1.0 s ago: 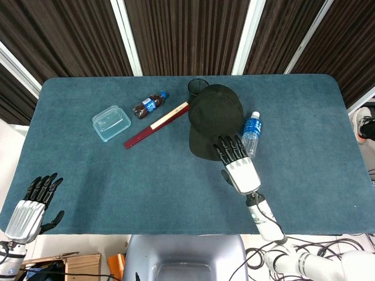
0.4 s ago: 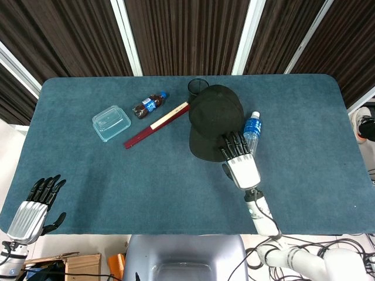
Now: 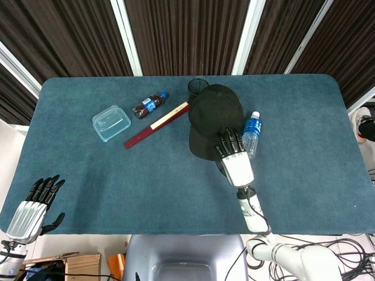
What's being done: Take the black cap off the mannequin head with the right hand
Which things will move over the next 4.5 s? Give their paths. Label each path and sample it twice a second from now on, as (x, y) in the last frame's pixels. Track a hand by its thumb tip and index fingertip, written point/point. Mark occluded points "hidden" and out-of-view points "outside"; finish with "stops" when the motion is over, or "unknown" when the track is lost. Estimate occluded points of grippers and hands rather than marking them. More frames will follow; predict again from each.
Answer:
black cap: (215, 122) (216, 120) (216, 118) (215, 110) (219, 96) (243, 90) (283, 133) (286, 146) (284, 160) (284, 172)
right robot hand: (216, 159)/(216, 146) (215, 157)/(214, 146) (219, 151)/(220, 141) (218, 138)/(219, 131) (221, 119)/(217, 116) (242, 120)/(238, 118) (284, 164)/(280, 163) (281, 171)/(277, 169) (272, 184)/(266, 176) (274, 198)/(267, 188)

